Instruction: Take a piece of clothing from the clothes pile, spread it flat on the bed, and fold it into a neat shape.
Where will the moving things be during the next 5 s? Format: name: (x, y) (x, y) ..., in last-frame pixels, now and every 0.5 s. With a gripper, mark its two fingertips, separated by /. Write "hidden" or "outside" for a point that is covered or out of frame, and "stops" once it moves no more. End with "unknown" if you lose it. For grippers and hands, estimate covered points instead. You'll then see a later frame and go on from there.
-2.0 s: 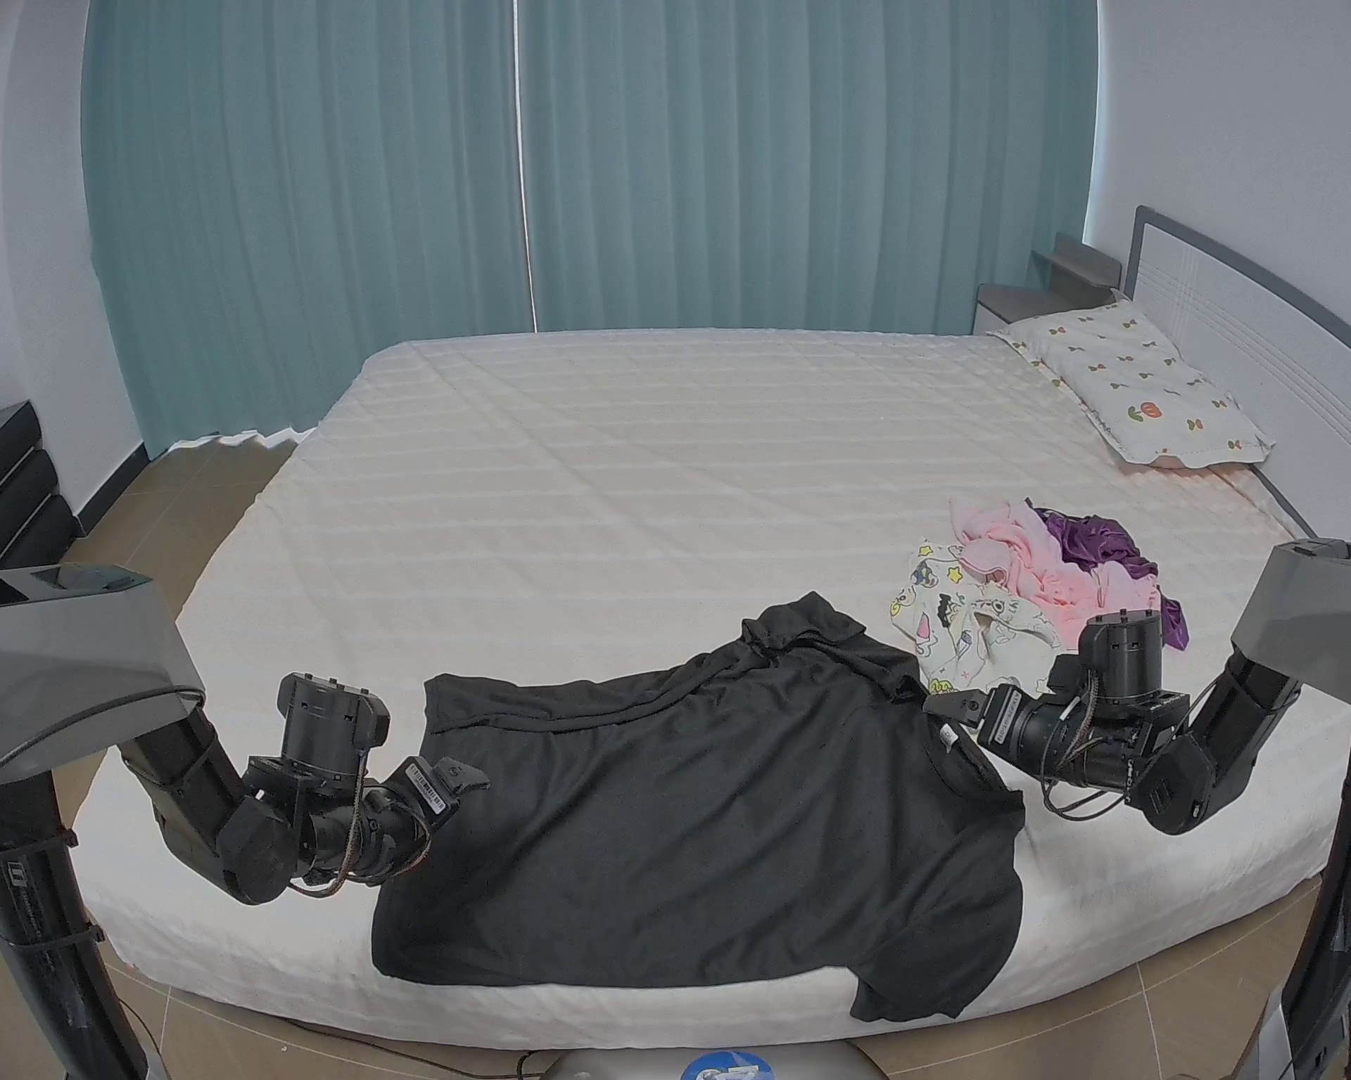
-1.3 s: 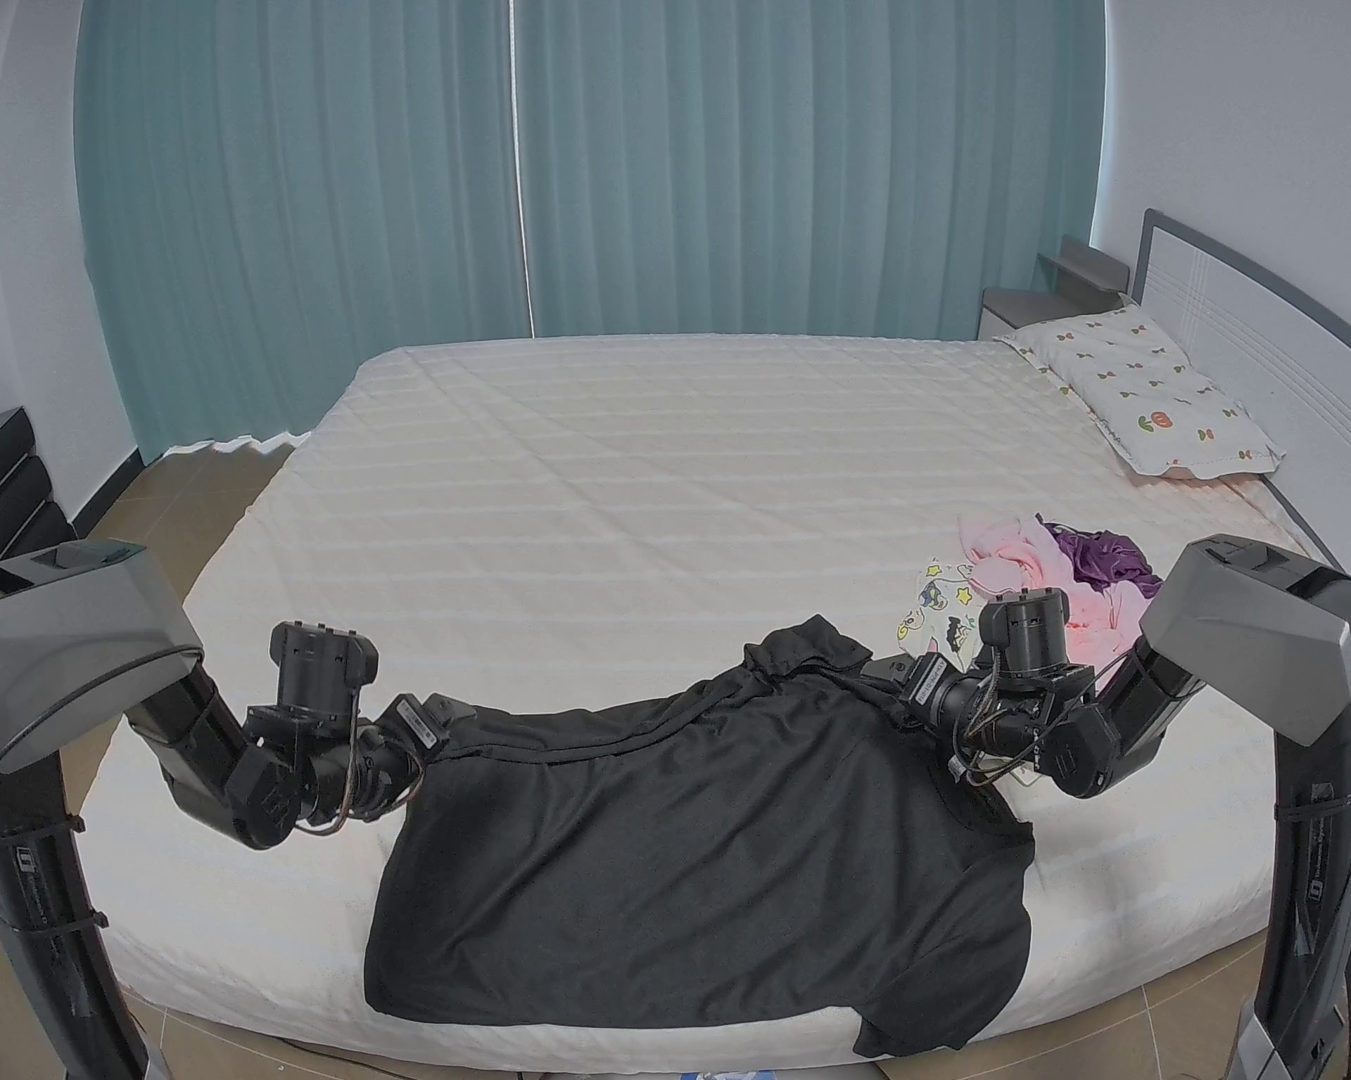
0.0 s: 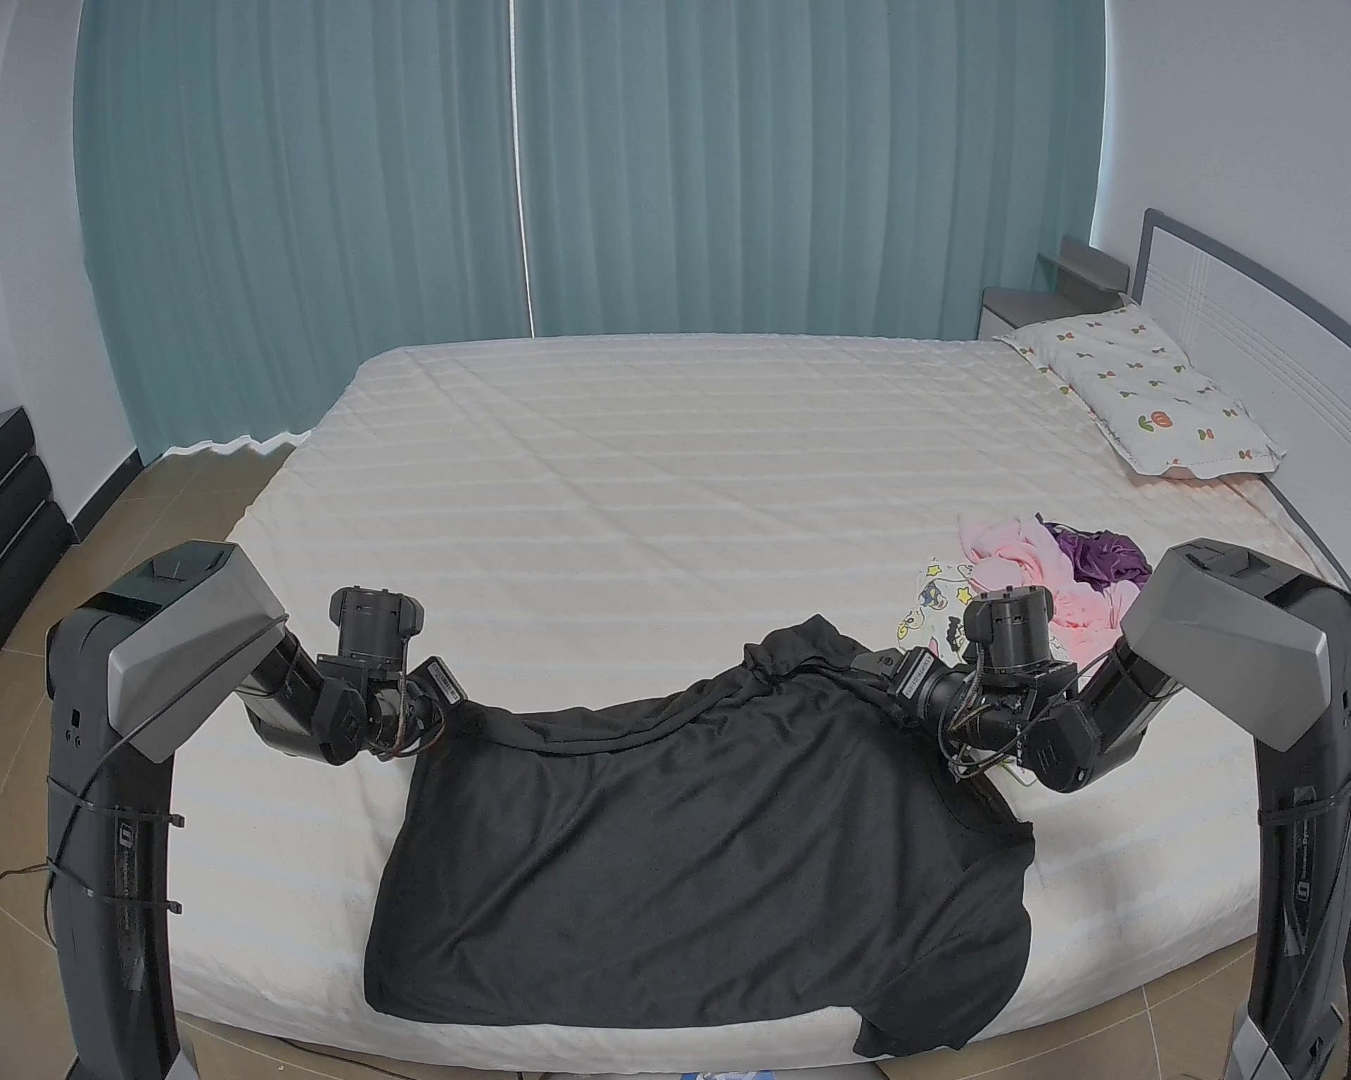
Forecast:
black T-shirt: (722, 852) (713, 844) (712, 842) (710, 840) (709, 837) (709, 837) (709, 837) (709, 837) (709, 837) (706, 828) (705, 794)
robot's left gripper: (439, 703)/(443, 701) (411, 655)/(414, 652) (400, 646)/(403, 643) (403, 662)/(405, 659) (403, 669)/(406, 666) (403, 674)/(406, 671) (403, 678)/(406, 675) (403, 683)/(406, 679) (403, 683)/(406, 679) (395, 651)/(398, 648) (387, 618)/(390, 615)
robot's right gripper: (859, 654)/(918, 706) (837, 611)/(899, 660) (832, 620)/(898, 654) (849, 636)/(859, 641) (879, 553)/(882, 555) (871, 486)/(916, 526) (857, 600)/(922, 625) (815, 671)/(887, 674) (878, 669)/(882, 669) (924, 624)/(928, 625) (923, 565)/(926, 567)

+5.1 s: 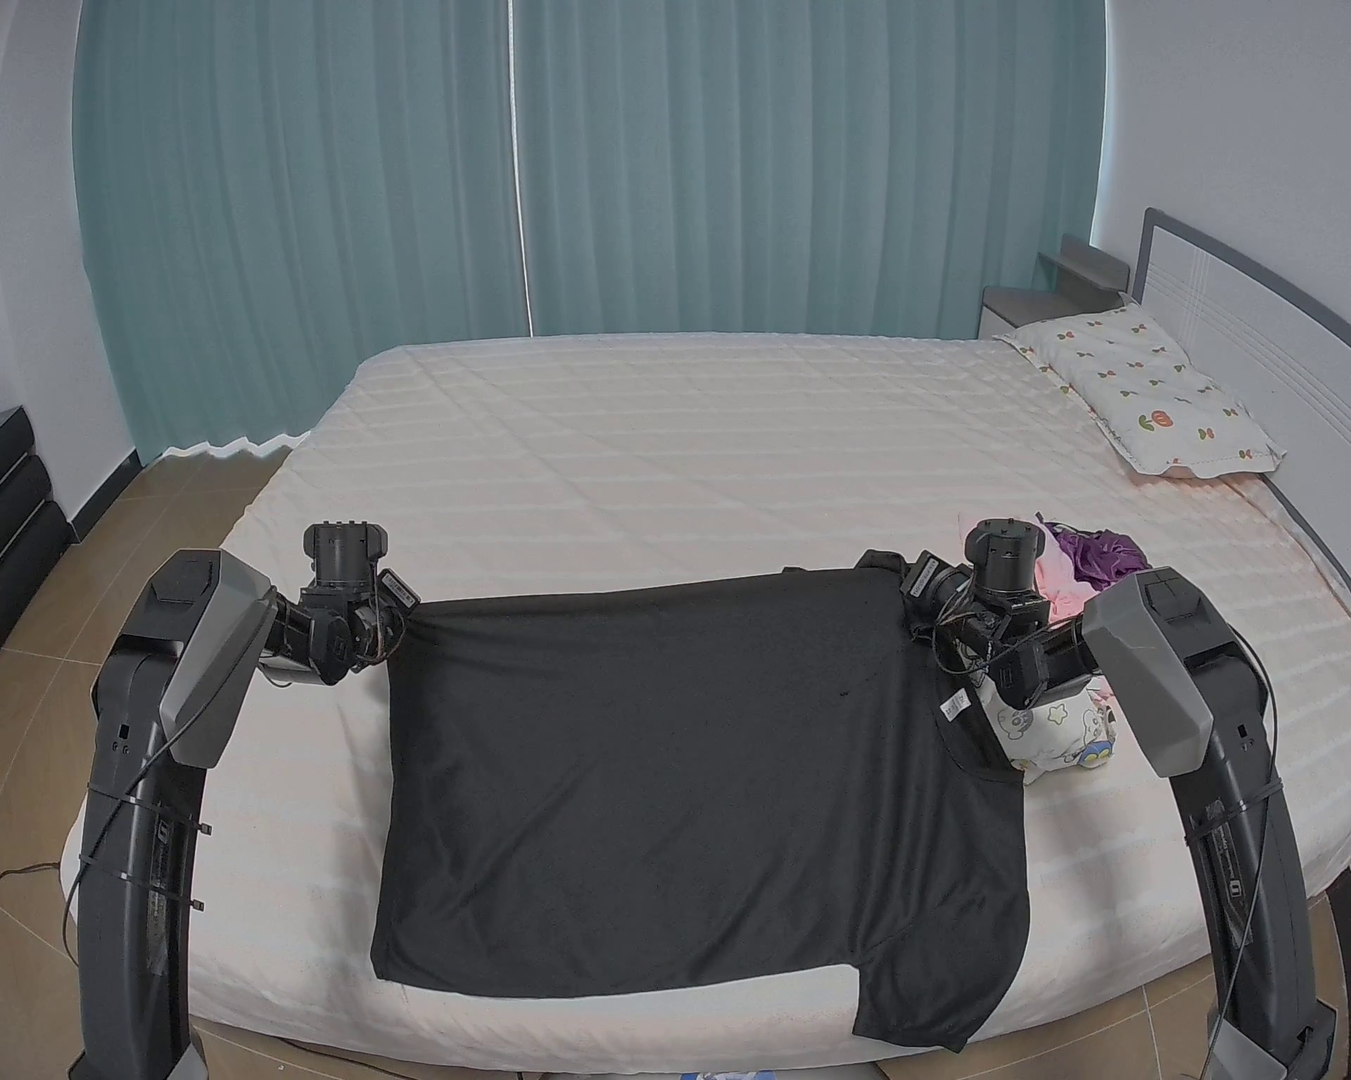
black T-shirt: (705, 787) (711, 808) (711, 808) (711, 800) (711, 769) stops
robot's left gripper: (386, 610)/(389, 607) (388, 646)/(416, 617) (371, 675)/(424, 621) (355, 752)/(413, 694) (362, 863)/(429, 814) (369, 906)/(448, 873) (408, 901)/(412, 899) (399, 889)/(403, 887) (393, 877)/(397, 874) (385, 859)/(389, 856) (384, 859)/(388, 856)
robot's right gripper: (922, 562)/(925, 564) (899, 584)/(929, 601) (896, 568)/(957, 604) (930, 636)/(994, 677) (968, 704)/(1029, 749) (979, 720)/(1037, 769) (974, 771)/(1038, 807) (985, 831)/(1051, 856) (982, 817)/(1016, 830) (994, 765)/(997, 766) (1006, 791)/(1009, 792)

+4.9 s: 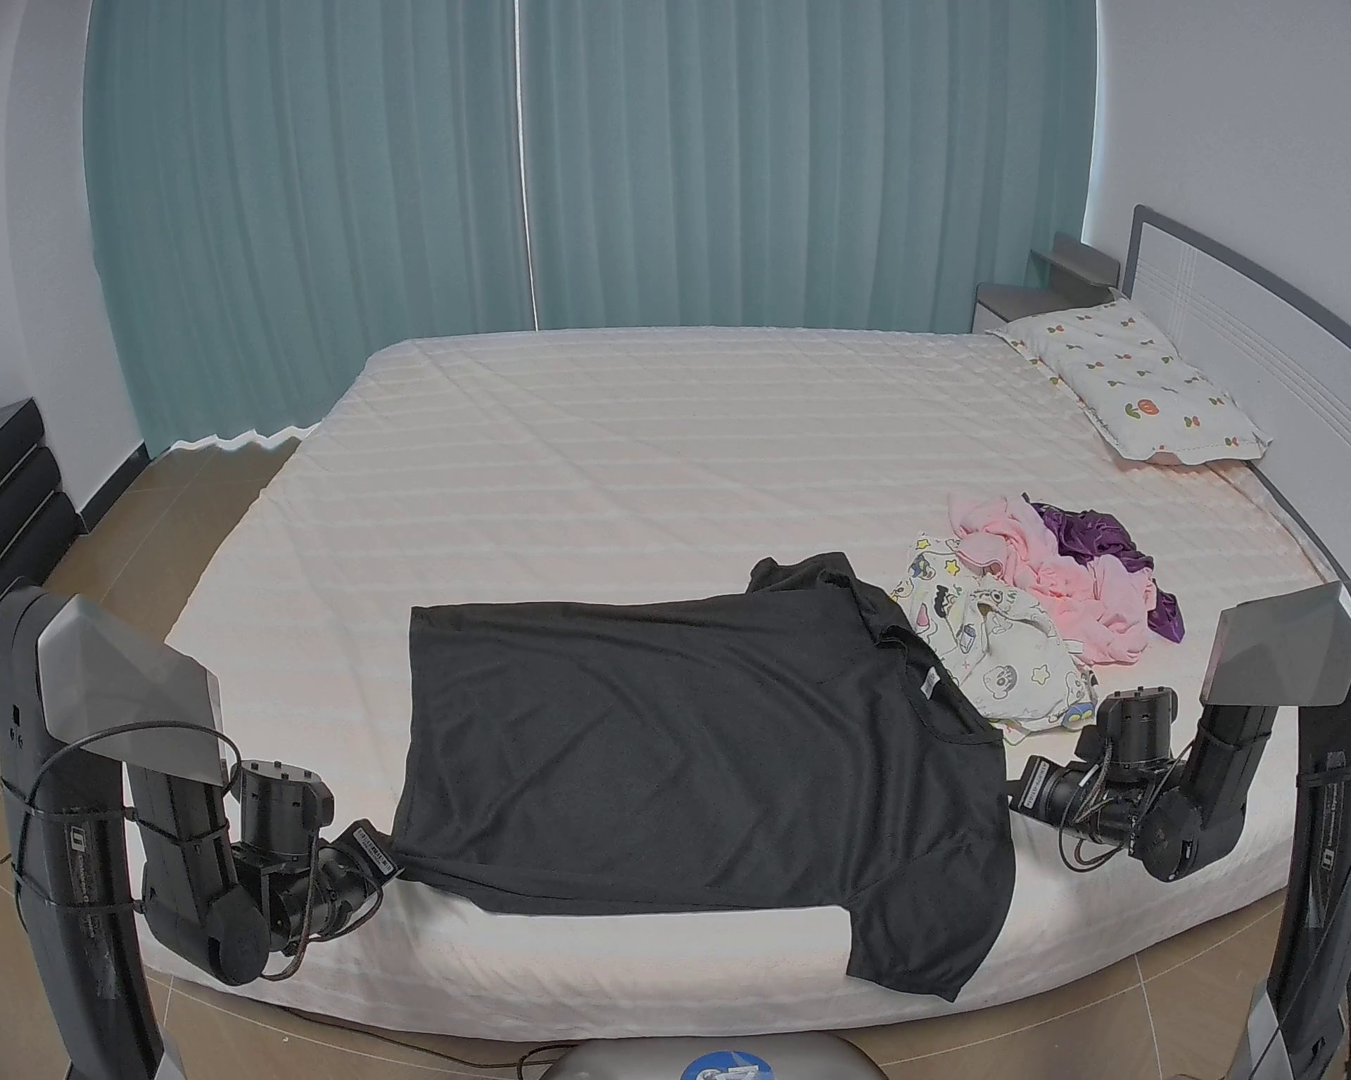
robot's right gripper: (1008, 783)/(1011, 785) (988, 802)/(1019, 814) (971, 798)/(1033, 824) (986, 785)/(990, 787) (970, 731)/(980, 736) (971, 751)/(1033, 779) (938, 874)/(1010, 890) (932, 923)/(1006, 931) (923, 917)/(995, 926) (982, 924)/(986, 924) (1022, 933)/(1026, 933)

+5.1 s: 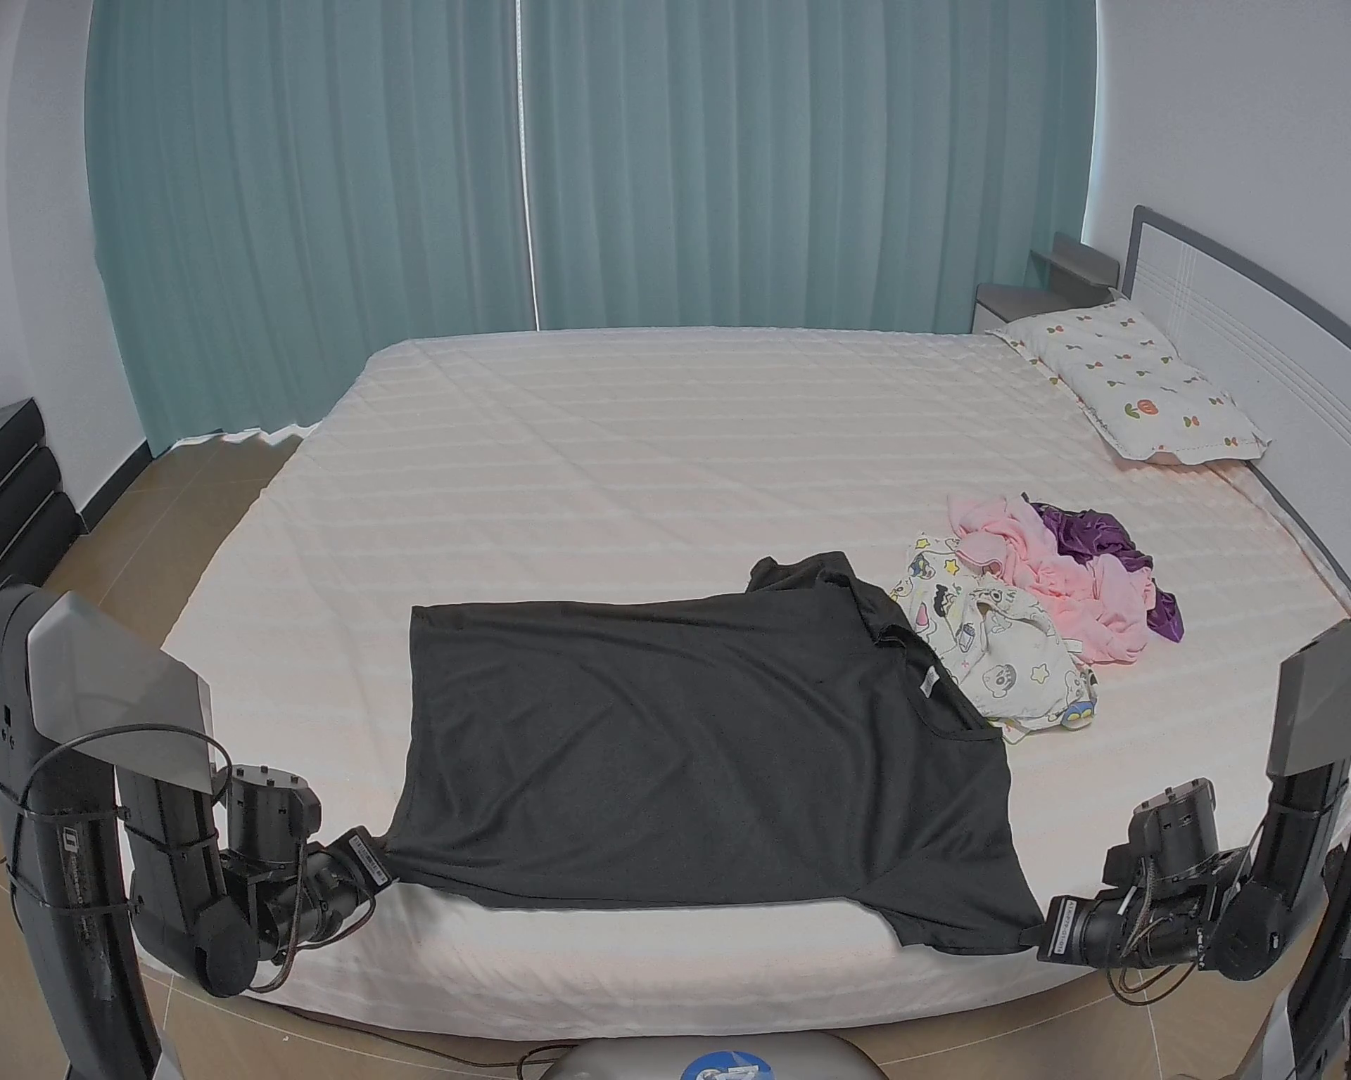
black T-shirt: (711, 755) (706, 771) (699, 797) (693, 818) (697, 793) (692, 774) (689, 764) stops
robot's left gripper: (376, 864)/(380, 862) (350, 894)/(354, 893) (322, 914)/(326, 914) (301, 947)/(306, 947) (311, 865)/(316, 864) (329, 773)/(333, 772) (360, 747)/(364, 745) (380, 747)/(385, 745) (346, 769)/(415, 727) (332, 810)/(400, 763) (342, 826)/(409, 777)
robot's right gripper: (1030, 932)/(1034, 932) (1060, 955)/(1064, 956) (1057, 990)/(1062, 990) (1062, 1012)/(1066, 1012) (1052, 899)/(1056, 899) (1021, 762)/(1025, 764) (991, 704)/(995, 706) (958, 708)/(962, 709) (958, 715)/(962, 717) (965, 786)/(969, 788) (929, 831)/(1007, 853)

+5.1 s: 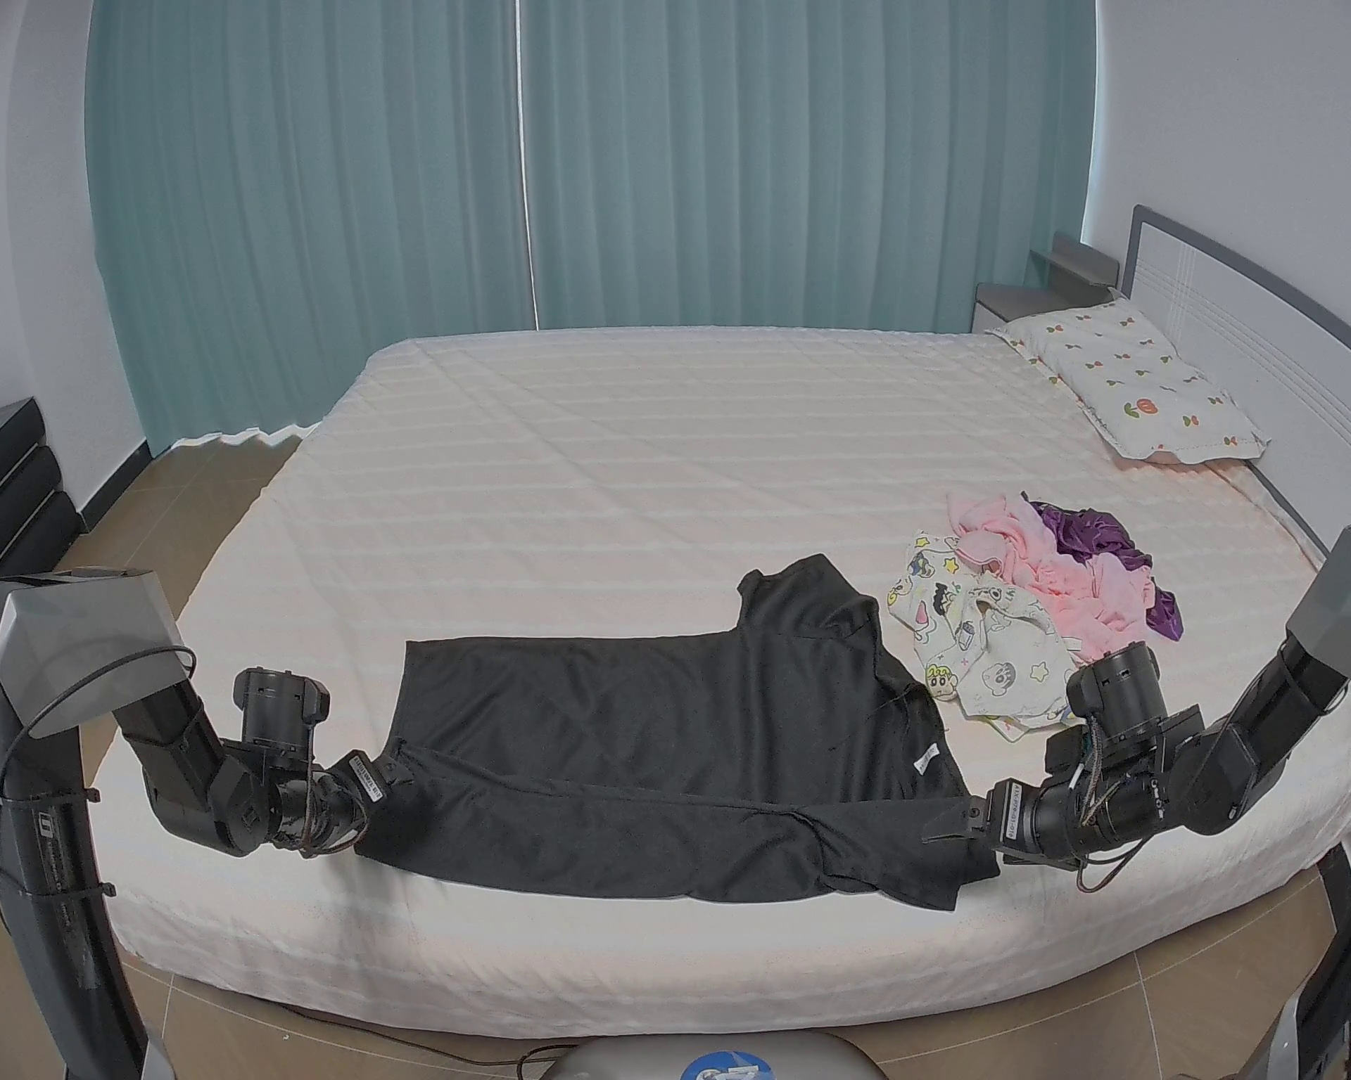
robot's right gripper: (928, 827)/(1006, 851) (912, 787)/(983, 820) (901, 791)/(971, 823) (948, 791)/(952, 793) (950, 750)/(953, 752) (926, 715)/(985, 767) (899, 780)/(958, 846) (881, 796)/(943, 857) (868, 797)/(932, 856) (905, 835)/(908, 838) (914, 836)/(918, 839)

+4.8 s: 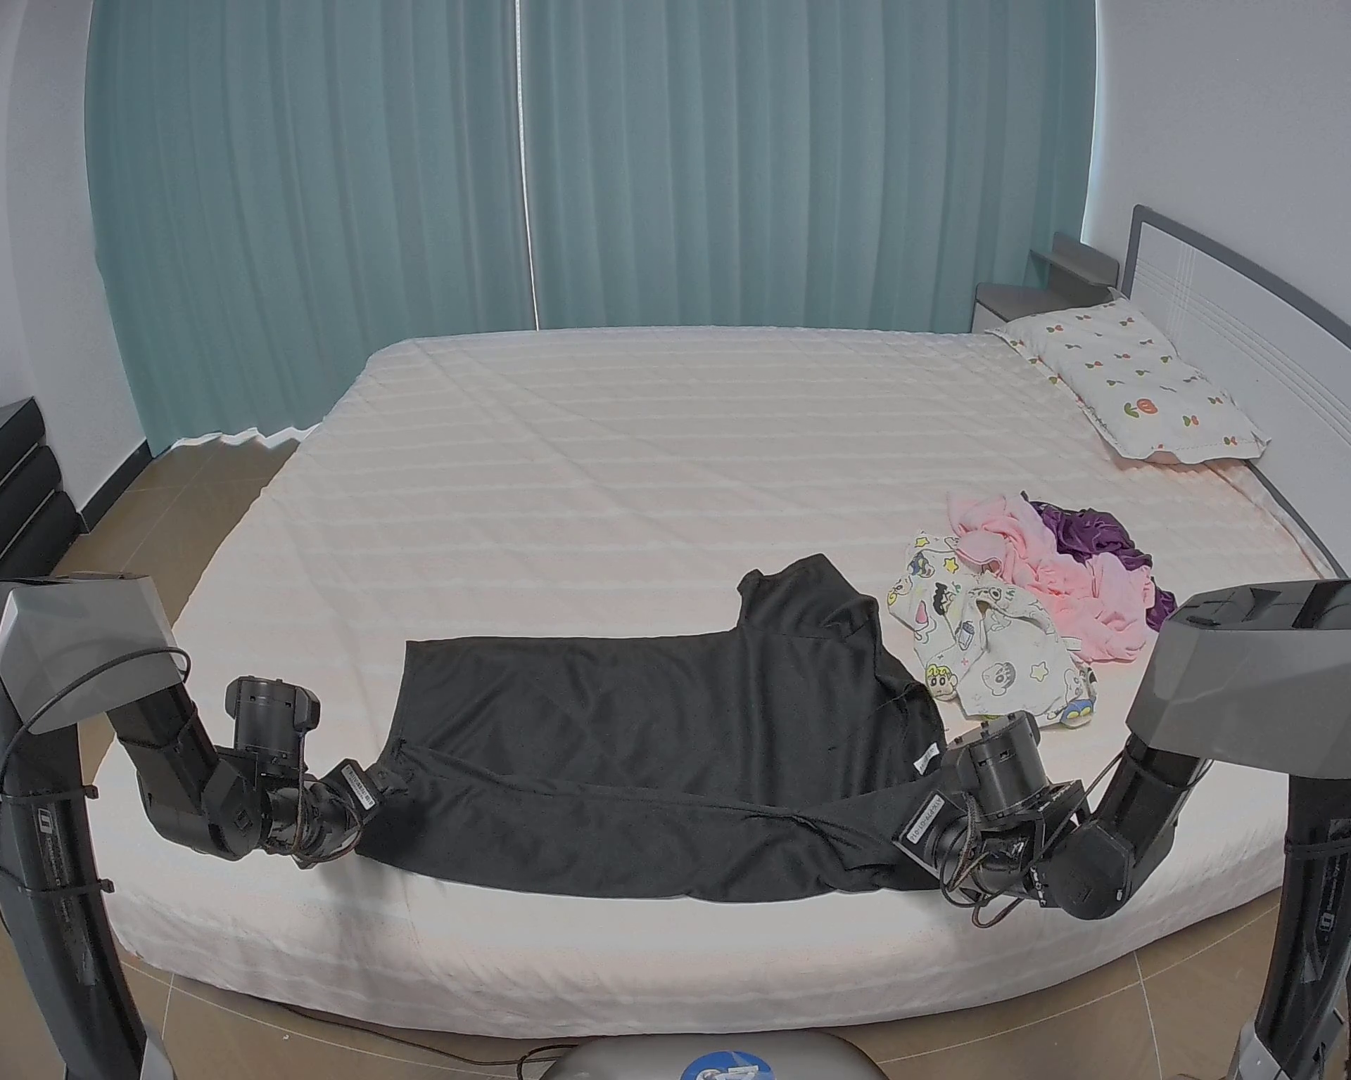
black T-shirt: (686, 762) (686, 762) (686, 762) (686, 762) (686, 762) (686, 764) (686, 769) (686, 775) (686, 784) (686, 793) (686, 808)
robot's left gripper: (339, 840)/(403, 787) (339, 840)/(403, 788) (338, 836)/(402, 784) (343, 798)/(415, 768) (375, 805)/(390, 801) (354, 825)/(358, 824) (315, 828)/(393, 809) (318, 788)/(393, 759) (327, 751)/(400, 718) (361, 715)/(429, 670) (385, 695)/(449, 652)
robot's right gripper: (910, 836)/(913, 839) (917, 843)/(921, 845) (880, 804)/(957, 855) (895, 794)/(973, 843) (897, 802)/(975, 849) (899, 806)/(977, 853) (903, 773)/(978, 821) (903, 730)/(975, 783) (906, 717)/(976, 771) (909, 721)/(979, 774) (918, 727)/(988, 777)

